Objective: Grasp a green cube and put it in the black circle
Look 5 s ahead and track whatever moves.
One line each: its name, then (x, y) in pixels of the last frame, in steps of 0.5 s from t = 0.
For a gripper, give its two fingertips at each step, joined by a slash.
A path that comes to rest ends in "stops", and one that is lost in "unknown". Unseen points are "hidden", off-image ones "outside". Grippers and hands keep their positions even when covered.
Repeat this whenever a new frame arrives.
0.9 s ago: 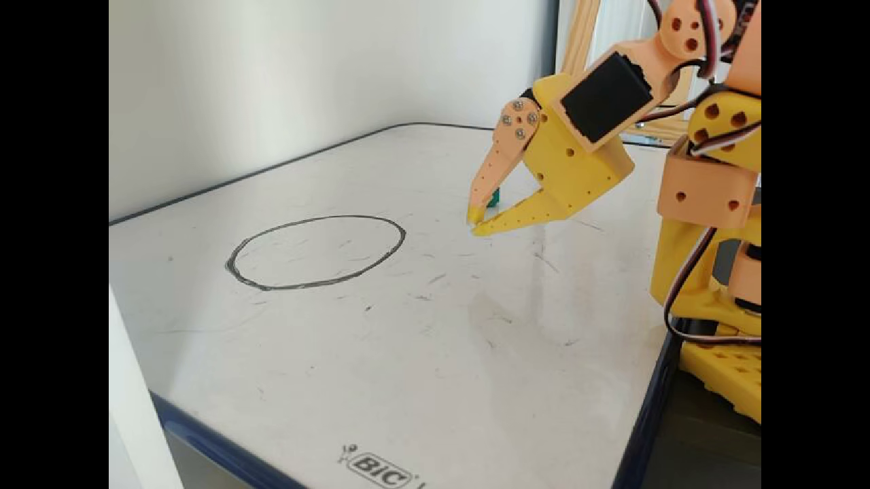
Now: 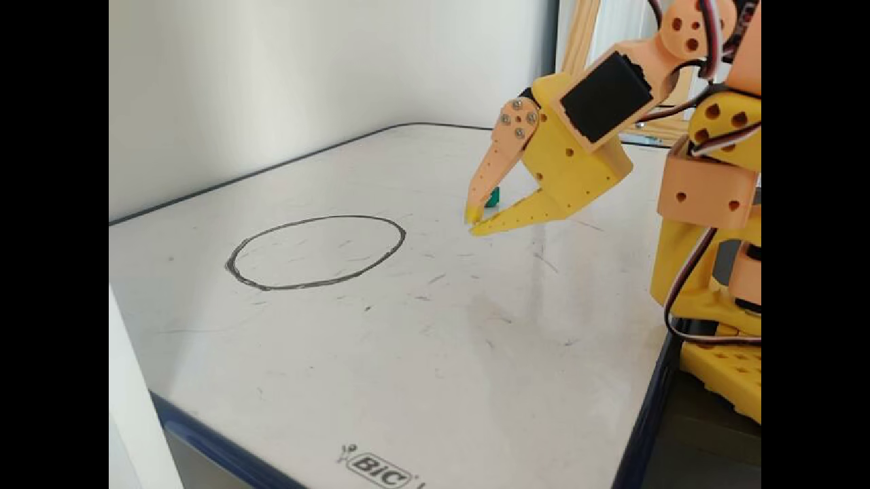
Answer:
green cube: (487, 194) (487, 194) (487, 194) (487, 194) (487, 194) (487, 194) (487, 194) (487, 194) (487, 194) (444, 186) (391, 176)
gripper: (475, 227)/(475, 226) (474, 225)/(473, 224) (472, 222)/(471, 222) (473, 224)/(473, 224) (500, 90)/(499, 88) (489, 112)/(466, 102) (501, 177)/(475, 171) (502, 176)/(476, 171) (502, 191)/(477, 186) (500, 200)/(489, 198) (470, 140)/(460, 138)

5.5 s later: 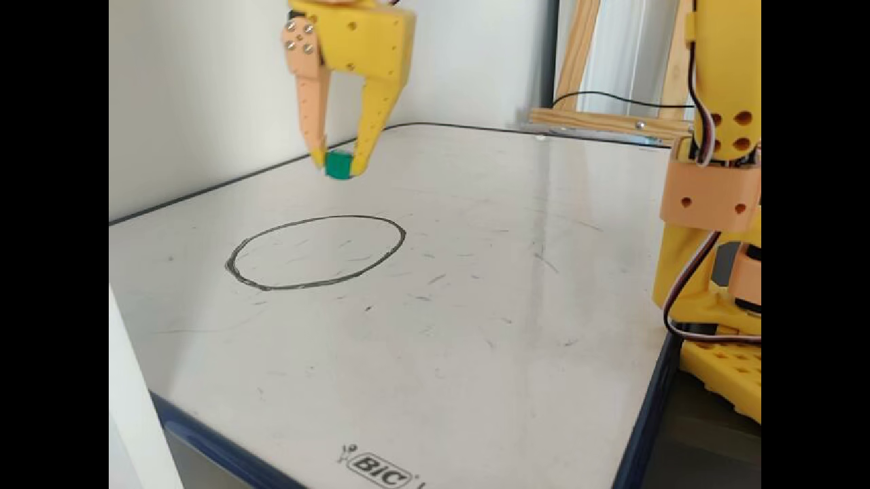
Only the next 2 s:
green cube: (339, 166) (331, 198) (324, 225) (322, 232) (321, 240)
gripper: (354, 172)/(342, 169) (334, 215)/(322, 213) (336, 233)/(325, 231) (333, 238)/(315, 234) (365, 120)/(358, 116)

